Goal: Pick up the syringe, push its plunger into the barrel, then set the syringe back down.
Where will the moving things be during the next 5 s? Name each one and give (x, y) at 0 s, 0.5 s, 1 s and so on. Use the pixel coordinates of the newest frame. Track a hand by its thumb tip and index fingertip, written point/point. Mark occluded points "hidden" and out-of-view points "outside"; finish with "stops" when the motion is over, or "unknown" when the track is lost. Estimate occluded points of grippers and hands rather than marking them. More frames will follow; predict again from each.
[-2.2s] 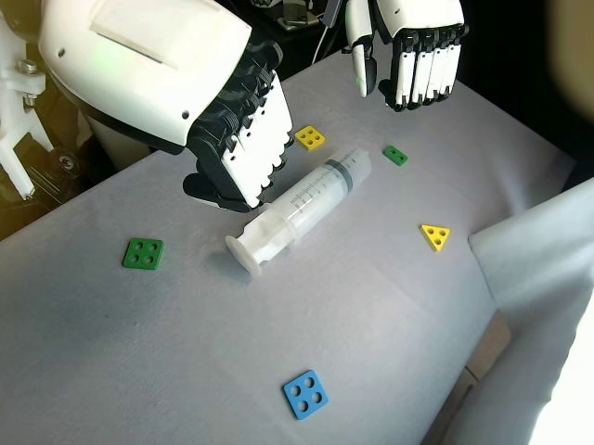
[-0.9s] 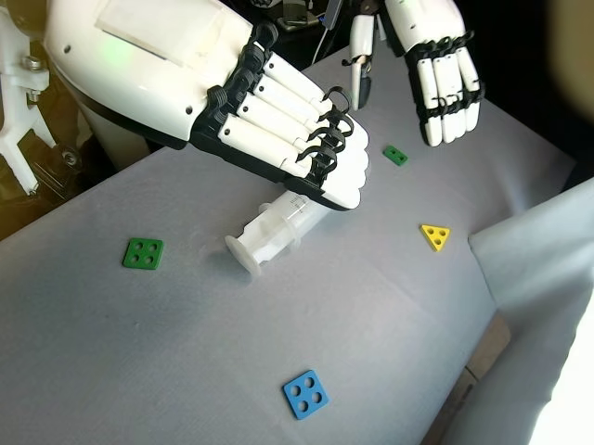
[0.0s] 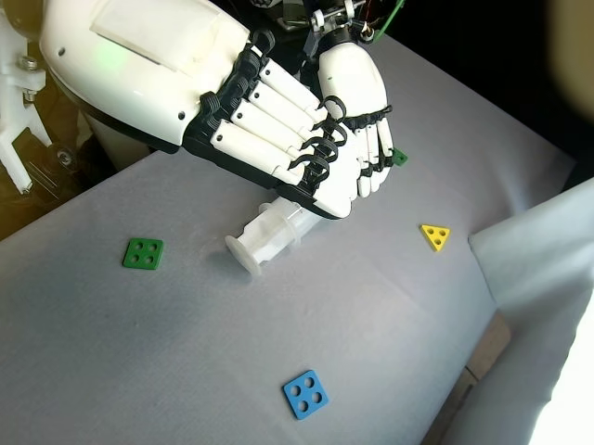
large clear plastic syringe: (301, 210) (301, 210) (301, 210) (299, 208) (296, 205) (295, 204) (295, 202) (298, 198) (319, 195) (328, 190) (337, 185)
left robot hand: (264, 98)/(354, 146) (262, 99)/(353, 148) (262, 99)/(352, 149) (264, 90)/(349, 143) (268, 81)/(335, 149) (272, 91)/(313, 184) (277, 88)/(311, 200) (291, 49)/(332, 190) (290, 51)/(348, 165) (288, 102)/(332, 209) (286, 153)/(317, 254)
right robot hand: (303, 156)/(349, 197) (295, 171)/(336, 215) (292, 178)/(334, 228) (292, 180)/(333, 234) (293, 179)/(331, 235) (293, 178)/(326, 229) (294, 175)/(322, 220) (299, 170)/(326, 217) (318, 156)/(350, 215) (327, 154)/(362, 211) (336, 152)/(374, 206)

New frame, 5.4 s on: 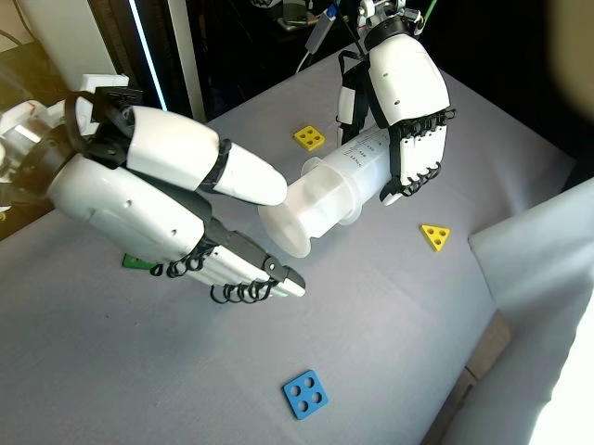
large clear plastic syringe: (344, 182) (351, 180) (357, 178) (367, 178) (371, 177) (375, 174) (382, 168) (388, 163) (377, 163) (364, 166) (336, 181)
left robot hand: (285, 194)/(304, 289) (316, 180)/(332, 274) (347, 168)/(360, 262) (376, 162)/(389, 263) (385, 165)/(394, 264) (390, 156)/(397, 255) (402, 140)/(409, 235) (414, 125)/(422, 220) (382, 116)/(401, 219) (305, 122)/(348, 227) (250, 91)/(339, 177)
right robot hand: (343, 150)/(384, 203) (348, 152)/(389, 203) (352, 153)/(396, 202) (358, 151)/(404, 201) (362, 151)/(408, 200) (363, 151)/(408, 200) (363, 151)/(408, 199) (364, 151)/(409, 198) (353, 151)/(399, 203) (343, 153)/(384, 208) (333, 158)/(362, 213)

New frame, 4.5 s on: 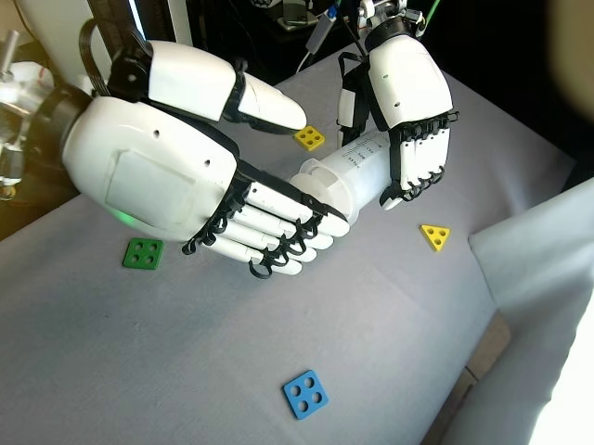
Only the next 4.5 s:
large clear plastic syringe: (364, 166) (336, 181) (313, 190) (307, 192) (305, 194) stops
left robot hand: (305, 122)/(348, 227) (250, 91)/(339, 177) (230, 102)/(320, 160) (229, 106)/(316, 158) (231, 107)/(317, 157) (233, 107)/(317, 156) (233, 108)/(302, 157) (234, 108)/(282, 159) (232, 108)/(262, 157) (228, 108)/(242, 152)
right robot hand: (343, 153)/(384, 208) (333, 158)/(362, 213) (320, 164)/(342, 218) (314, 164)/(336, 223) (309, 163)/(334, 227) (304, 162)/(332, 232) (320, 154)/(348, 207) (340, 144)/(369, 176) (348, 126)/(374, 147) (349, 103)/(369, 121)

